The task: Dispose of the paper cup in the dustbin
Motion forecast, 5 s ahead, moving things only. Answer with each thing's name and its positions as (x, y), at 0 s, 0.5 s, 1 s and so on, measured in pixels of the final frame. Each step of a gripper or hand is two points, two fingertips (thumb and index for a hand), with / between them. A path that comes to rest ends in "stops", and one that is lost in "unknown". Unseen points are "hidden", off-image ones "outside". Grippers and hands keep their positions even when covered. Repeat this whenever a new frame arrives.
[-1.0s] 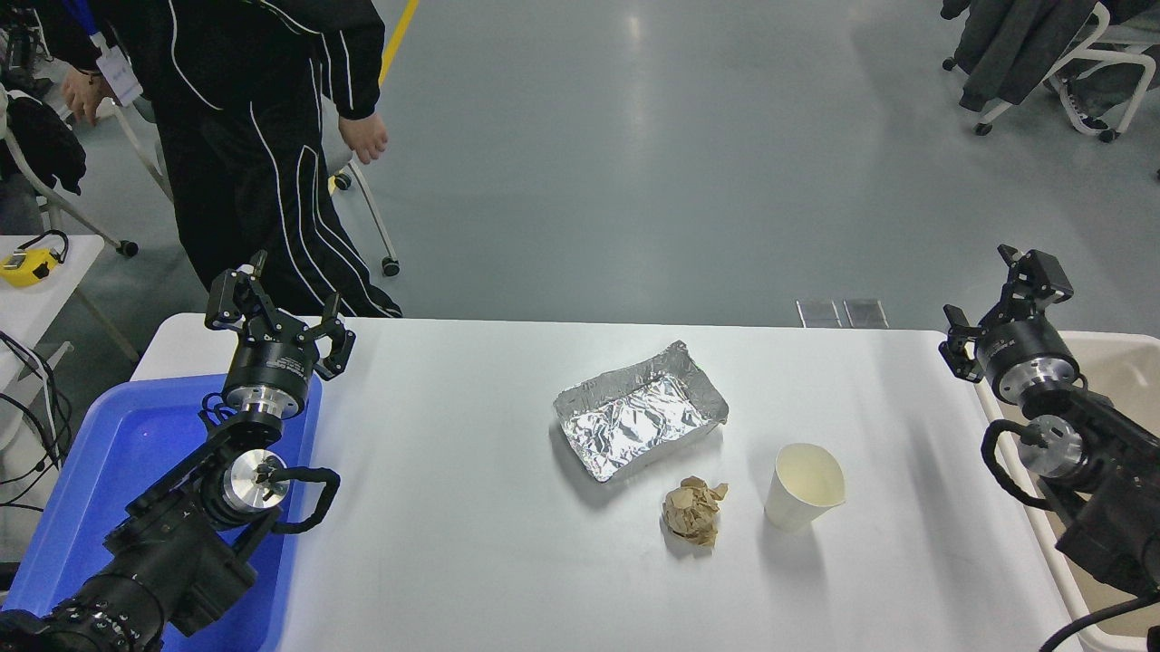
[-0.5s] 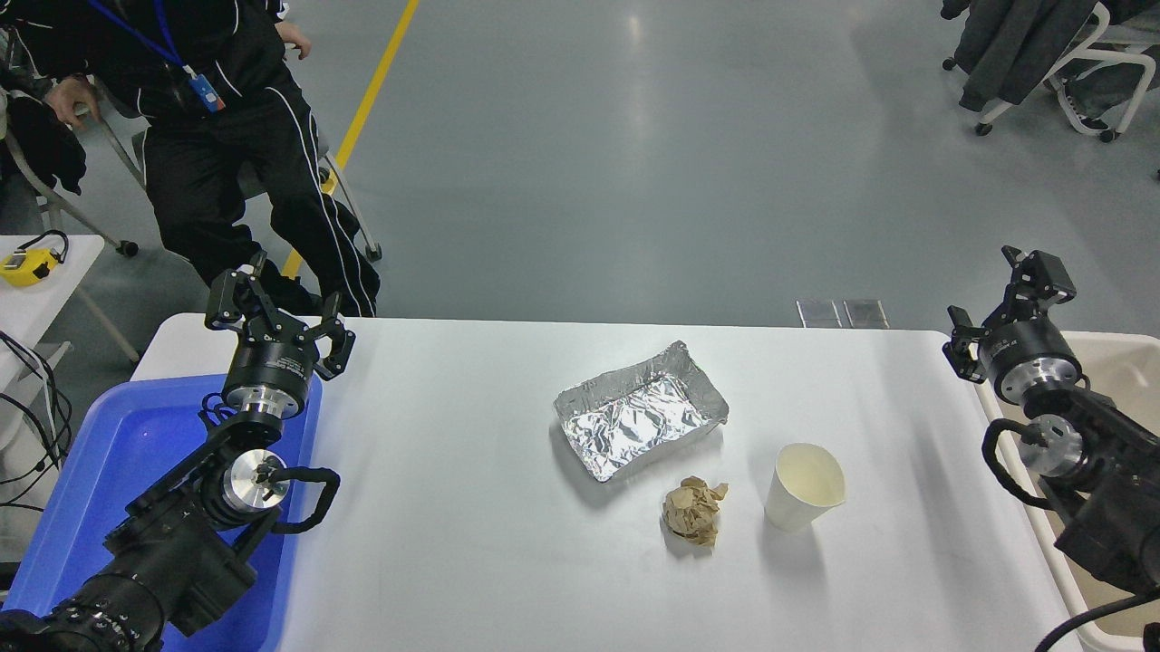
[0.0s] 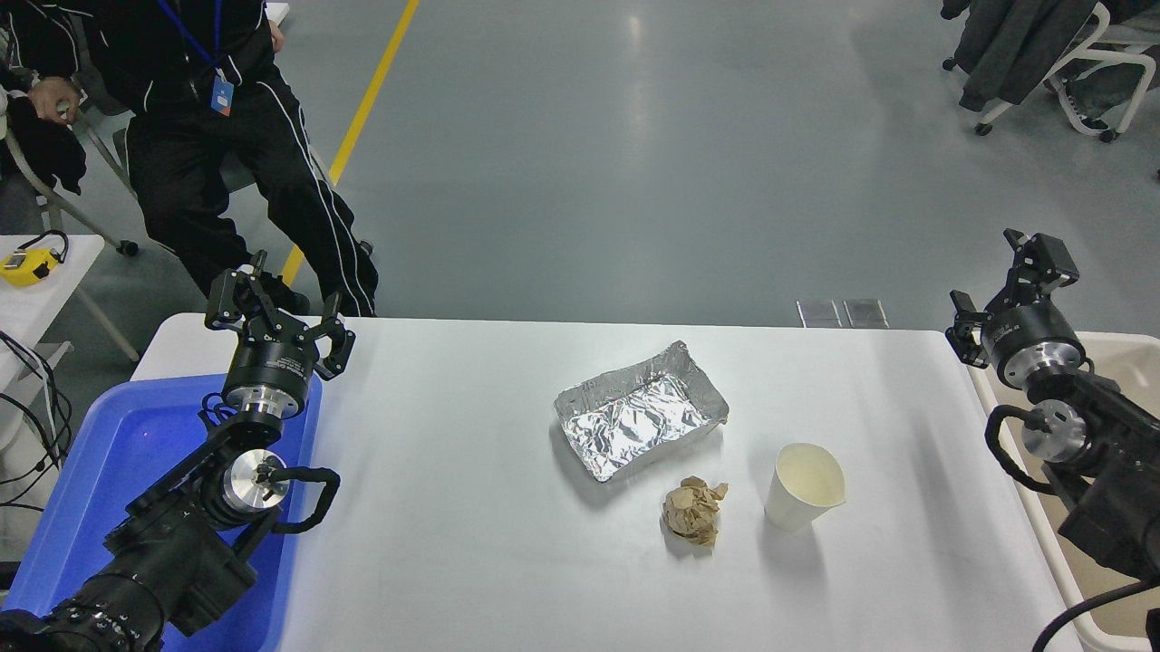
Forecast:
white paper cup: (803, 485) (803, 485) (803, 485) (803, 485) (803, 485) (803, 485) (804, 484) (806, 470) (805, 403) (870, 312) (1036, 252)
right gripper: (955, 293)/(1010, 232) (919, 257)/(940, 191) (830, 229)/(839, 191) (766, 307)/(774, 293) (788, 429)/(793, 417) (814, 473)/(821, 462) (804, 474)/(811, 469) (815, 457)/(830, 470) (817, 395)/(831, 406) (886, 311)/(900, 320) (1056, 259)/(1067, 272)
human hand on the left: (74, 105)/(63, 121) (114, 96)/(101, 115) (165, 100)/(166, 119) (198, 112)/(215, 131) (206, 120)/(228, 141) stops
human hand on the right: (275, 34)/(279, 49) (300, 69)/(307, 85) (241, 83)/(236, 102) (196, 92)/(183, 108) (201, 107)/(188, 118) stops

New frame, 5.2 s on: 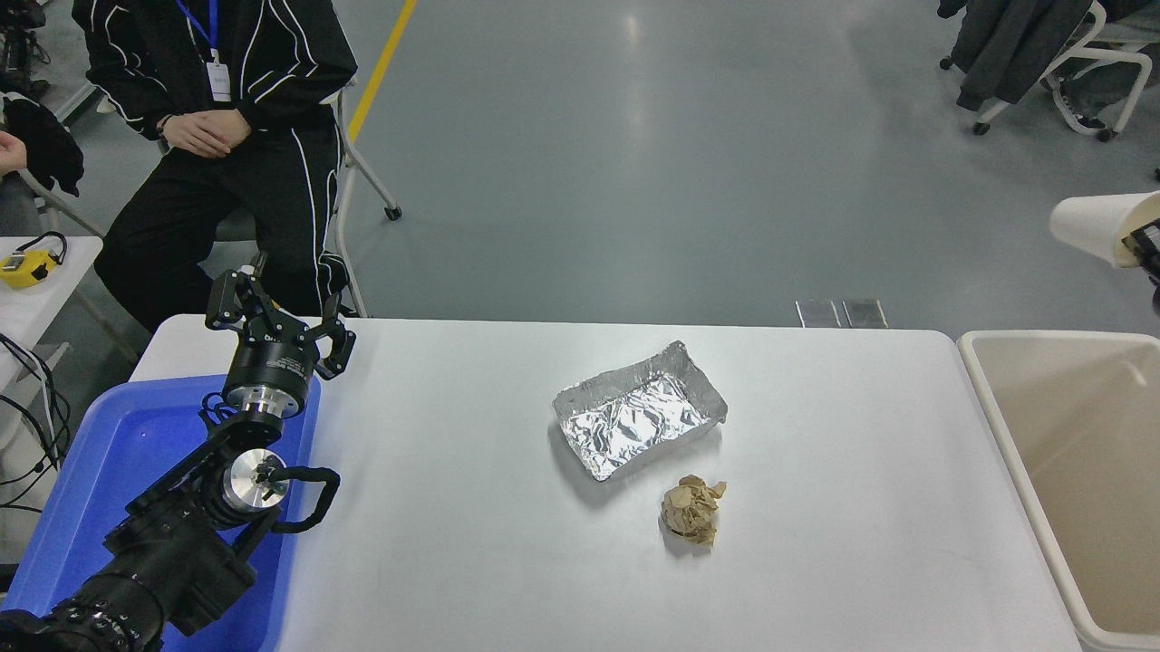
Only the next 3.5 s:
white paper cup: (1106, 226) (1154, 325) (1148, 441) hidden hidden hidden hidden hidden
right gripper: (1127, 237)/(1136, 252) outside outside (1145, 478)/(1158, 507) outside outside (936, 150)/(1006, 76) (912, 226)/(981, 167)

